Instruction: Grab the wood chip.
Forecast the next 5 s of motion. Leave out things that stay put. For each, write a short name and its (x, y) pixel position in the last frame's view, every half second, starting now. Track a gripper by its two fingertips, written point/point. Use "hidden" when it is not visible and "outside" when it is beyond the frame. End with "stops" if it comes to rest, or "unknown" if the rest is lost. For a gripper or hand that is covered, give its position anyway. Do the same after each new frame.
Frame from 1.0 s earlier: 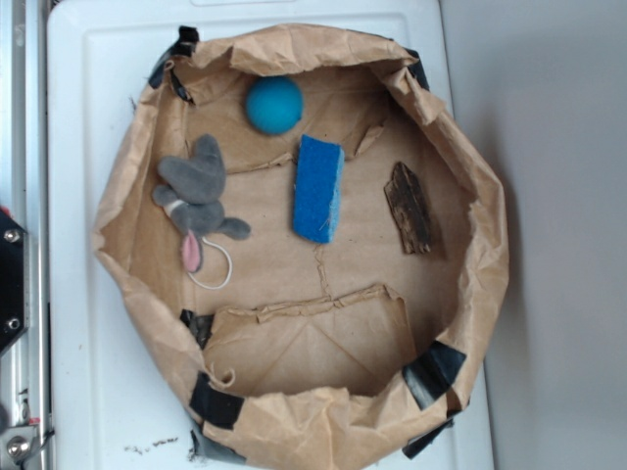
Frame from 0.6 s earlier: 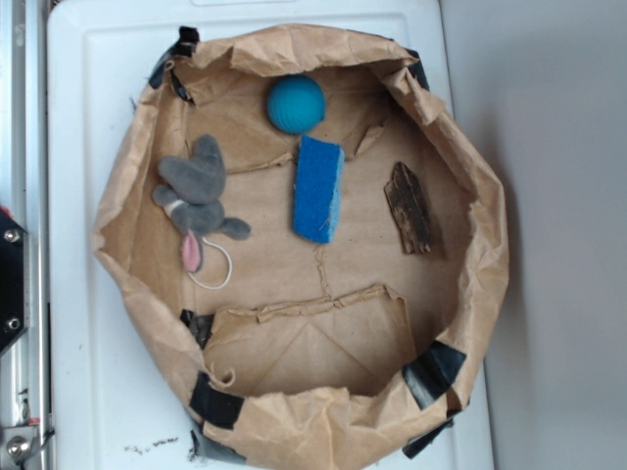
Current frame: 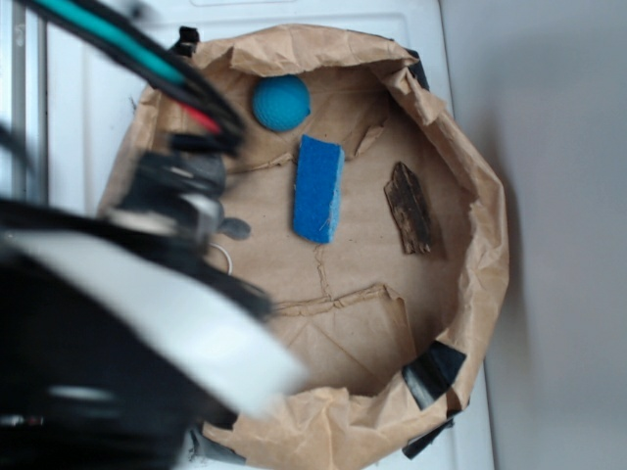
black robot gripper: (162, 250)/(132, 367) (238, 137)/(231, 253) (279, 135)/(271, 242) (320, 133)/(310, 232) (340, 138)/(328, 234) (368, 154)/(354, 243) (387, 162)/(371, 246) (402, 168)/(386, 248) (419, 178)/(406, 255) (412, 173)/(398, 250) (405, 168)/(390, 246)

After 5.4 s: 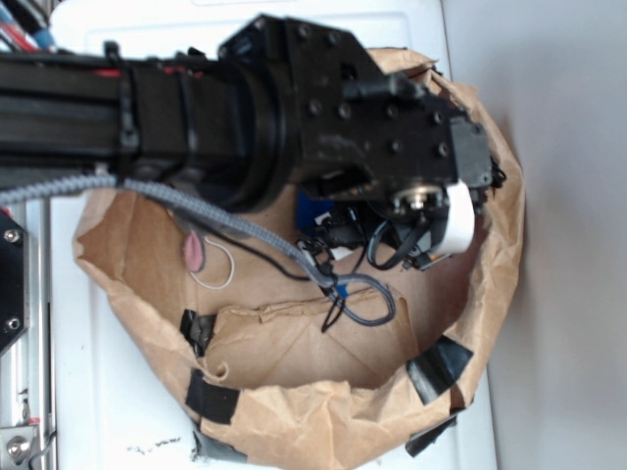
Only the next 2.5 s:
black robot gripper: (400, 164)/(384, 243) (406, 160)/(392, 236) (414, 176)/(404, 230) (417, 189)/(411, 226) (398, 193)/(392, 229) (378, 196)/(372, 233)

